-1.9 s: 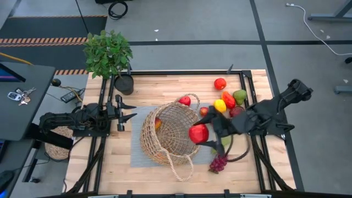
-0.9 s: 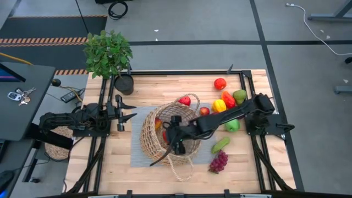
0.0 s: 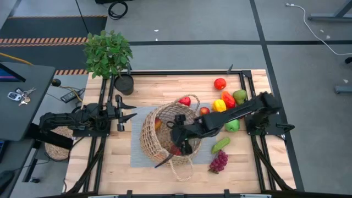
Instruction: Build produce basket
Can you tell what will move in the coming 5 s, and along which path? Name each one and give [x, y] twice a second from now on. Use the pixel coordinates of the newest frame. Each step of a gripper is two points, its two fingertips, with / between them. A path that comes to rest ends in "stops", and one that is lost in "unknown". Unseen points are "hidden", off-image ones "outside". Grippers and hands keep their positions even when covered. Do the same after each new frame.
dark red pomegranate: hidden [216, 119] [216, 119] [216, 119] [216, 119] [215, 118] [214, 118] [212, 129] [211, 126] [211, 122] [210, 120]
robot's right gripper: [175, 145]/[173, 129] [200, 118]/[199, 101] [208, 110]/[209, 96] [218, 124]/[215, 112] [219, 125]/[215, 112] [219, 123]/[214, 112] [217, 122]/[214, 109] [216, 141]/[208, 126] [209, 132]/[206, 116] [212, 122]/[211, 114] [210, 123]/[210, 115]

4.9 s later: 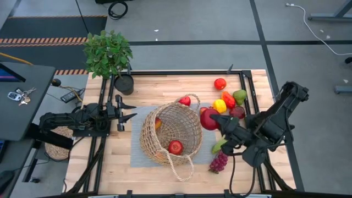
dark red pomegranate: [210, 119] [207, 124] [204, 128] [188, 137] [180, 139] [176, 131] [171, 124] [168, 122] stops
green cucumber: [221, 145] [221, 145] [221, 145] [221, 145] [221, 145] [221, 145] [221, 145] [221, 145] hidden hidden [217, 137]
robot's right gripper: [211, 121]/[210, 115] [205, 126]/[206, 109] [206, 139]/[201, 123] [189, 146]/[186, 131] [179, 150]/[175, 134] [198, 149]/[192, 131] [223, 153]/[217, 138] [224, 151]/[219, 139] [223, 149]/[217, 138] [221, 145]/[219, 139] [215, 139]/[213, 131]

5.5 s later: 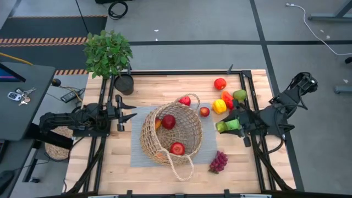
green cucumber: [223, 127] [216, 131] [215, 132] [202, 133] [186, 133] [179, 135] [172, 135] [168, 135] stops
robot's right gripper: [220, 132]/[218, 124] [213, 135]/[211, 127] [214, 133]/[212, 131] [206, 138]/[204, 132] [184, 136]/[183, 129] [178, 139]/[176, 133] [180, 141]/[176, 129] [205, 128]/[201, 115] [215, 126]/[214, 114] [204, 116]/[203, 103] [202, 116]/[202, 104]

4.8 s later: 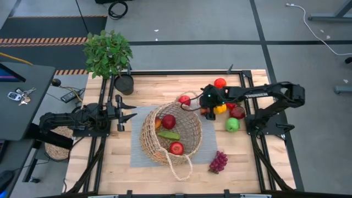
small red-yellow apple: [204, 112] [206, 111] [207, 108] [212, 102] [221, 110] [222, 118] [221, 117] [216, 124] [209, 125] [192, 127] [178, 128]
robot's right gripper: [201, 115]/[201, 102] [203, 115]/[203, 104] [204, 111]/[205, 102] [207, 109]/[207, 99] [217, 119]/[211, 107] [216, 125]/[215, 113] [213, 120]/[214, 113] [210, 132]/[209, 120] [202, 128]/[205, 113] [188, 145]/[185, 131] [172, 134]/[168, 122]

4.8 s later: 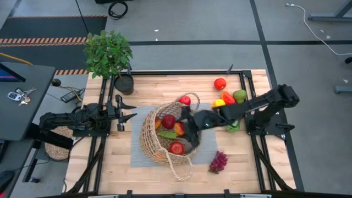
small red-yellow apple: [180, 129] [175, 128] [172, 128] [182, 129] stops
yellow bell pepper: [219, 106] [219, 106] [219, 106] [219, 106] [219, 106] [219, 106] [219, 106] [219, 106] [219, 106] [219, 106] [212, 100]
robot's right gripper: [176, 137]/[173, 124] [167, 136]/[164, 124] [168, 135]/[165, 122] [175, 134]/[172, 117] [196, 104]/[194, 87] [192, 88]/[194, 77] [203, 96]/[208, 86] [212, 104]/[221, 98] [214, 107]/[223, 100] [213, 108]/[220, 102] [206, 100]/[213, 94]

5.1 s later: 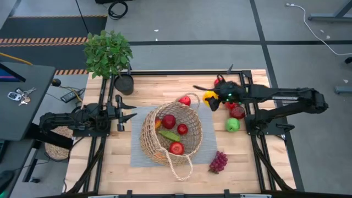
yellow bell pepper: [211, 99] [204, 107] [196, 119] [193, 127] [190, 125] [184, 124] [175, 128] [167, 131] [175, 139] [182, 138] [186, 140]
robot's right gripper: [206, 99]/[212, 93] [201, 110]/[203, 99] [192, 125]/[195, 112] [190, 133]/[192, 126] [188, 135]/[191, 124] [181, 127]/[185, 116] [177, 125]/[180, 116] [163, 134]/[168, 124] [173, 145]/[175, 134] [178, 146]/[181, 132] [202, 129]/[209, 116]

